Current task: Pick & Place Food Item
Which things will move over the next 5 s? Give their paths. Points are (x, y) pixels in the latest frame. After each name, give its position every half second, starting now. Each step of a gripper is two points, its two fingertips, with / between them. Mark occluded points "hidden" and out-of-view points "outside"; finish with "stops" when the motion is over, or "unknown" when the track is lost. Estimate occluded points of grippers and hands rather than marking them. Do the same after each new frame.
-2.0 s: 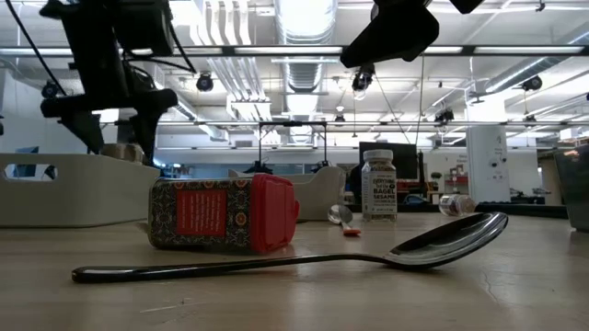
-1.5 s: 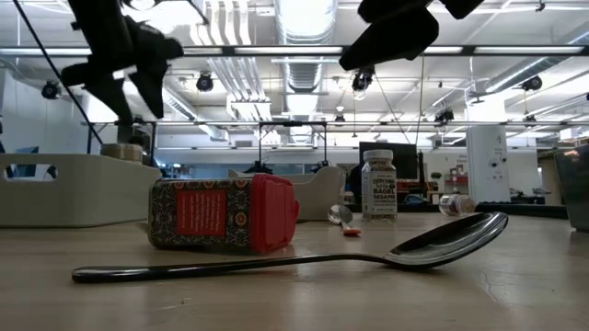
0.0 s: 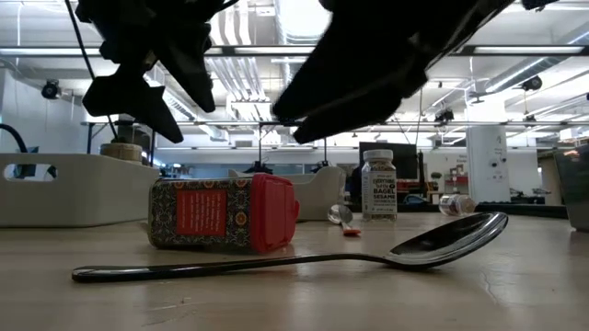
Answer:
patterned tin with red lid: (223, 213) (223, 213) (221, 212) (221, 212) (245, 204) (269, 196) (291, 134) (296, 99) (294, 86) (269, 39) (253, 19)
robot's left gripper: (181, 141)/(210, 112) (180, 141)/(209, 112) (180, 141)/(209, 112) (181, 141)/(209, 111) (180, 141)/(209, 111) (202, 121)/(226, 78) (209, 106)/(221, 54) (230, 85)/(236, 27) (239, 85)/(241, 5) (266, 88)/outside (258, 70)/outside
robot's right gripper: (276, 120)/(295, 142) (232, 171)/(267, 176) (237, 208)/(270, 201) (236, 213)/(265, 205) (242, 214)/(264, 206) (294, 201)/(278, 173) (347, 131)/(295, 102) (345, 100)/(300, 72) (345, 87)/(298, 58) (320, 43)/(276, 16) (299, 12)/outside

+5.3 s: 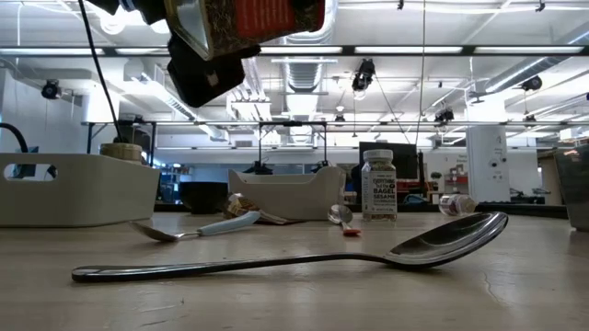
robot's left gripper: (254, 54)/outside (260, 31)/outside outside outside outside outside outside outside outside outside outside

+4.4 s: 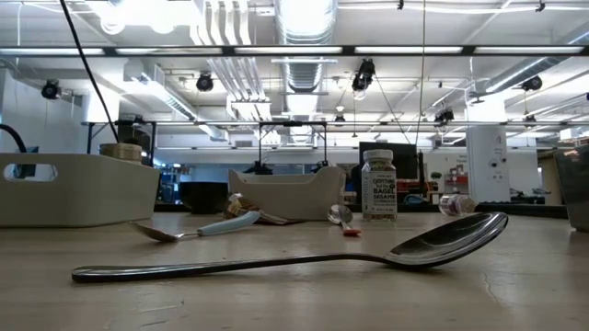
patterned tin with red lid: hidden hidden hidden hidden hidden (307, 0) (305, 0) (302, 0) (278, 0) (269, 0) (241, 5)
robot's right gripper: outside outside outside outside outside outside outside outside/(303, 17) outside outside outside

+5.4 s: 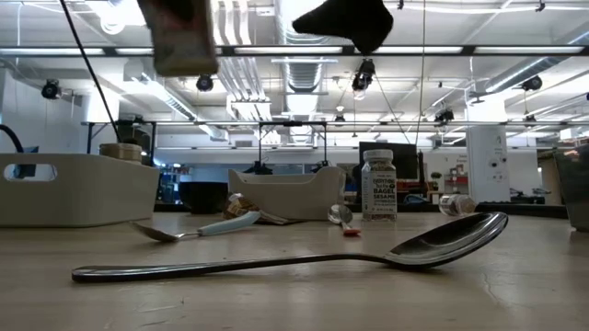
patterned tin with red lid: (180, 23) (120, 83) (82, 116) (63, 140) (72, 153) (75, 173) (72, 182) (70, 184) hidden hidden hidden
robot's left gripper: (195, 41)/(191, 19) (123, 96)/(137, 91) (63, 132)/(88, 132) (58, 140)/(86, 143) (78, 142)/(105, 144) (73, 168)/(99, 170) (72, 179)/(100, 180) (70, 181)/(98, 182) (57, 182)/(106, 184) (62, 176)/(112, 178) (84, 158)/(130, 156)
robot's right gripper: outside/(296, 31) outside/(336, 66) outside/(339, 73) (381, 0)/(340, 73) (381, 0)/(340, 73) (382, 1)/(340, 74) stops

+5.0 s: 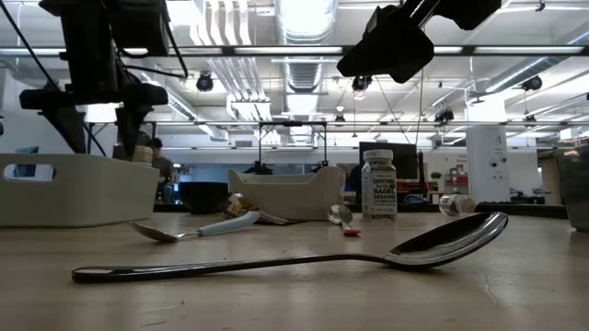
orange-brown snack packet: (260, 211) (260, 211) (260, 211) (260, 211) (260, 211) (260, 211) (260, 211) (269, 213) (274, 189) (273, 42) hidden
robot's left gripper: (84, 158)/(130, 156) (94, 136)/(137, 132) (150, 147)/(187, 135) (202, 151)/(229, 144) (210, 182)/(236, 180) (221, 195)/(246, 191) (225, 202)/(250, 197) (236, 216)/(248, 213) (245, 202)/(250, 199) (258, 45)/(260, 35) outside
robot's right gripper: outside/(342, 73) outside/(342, 73) outside/(342, 74) outside/(347, 70) outside/(357, 68) outside/(356, 67) outside/(356, 66) outside/(356, 66) outside/(355, 52) outside outside

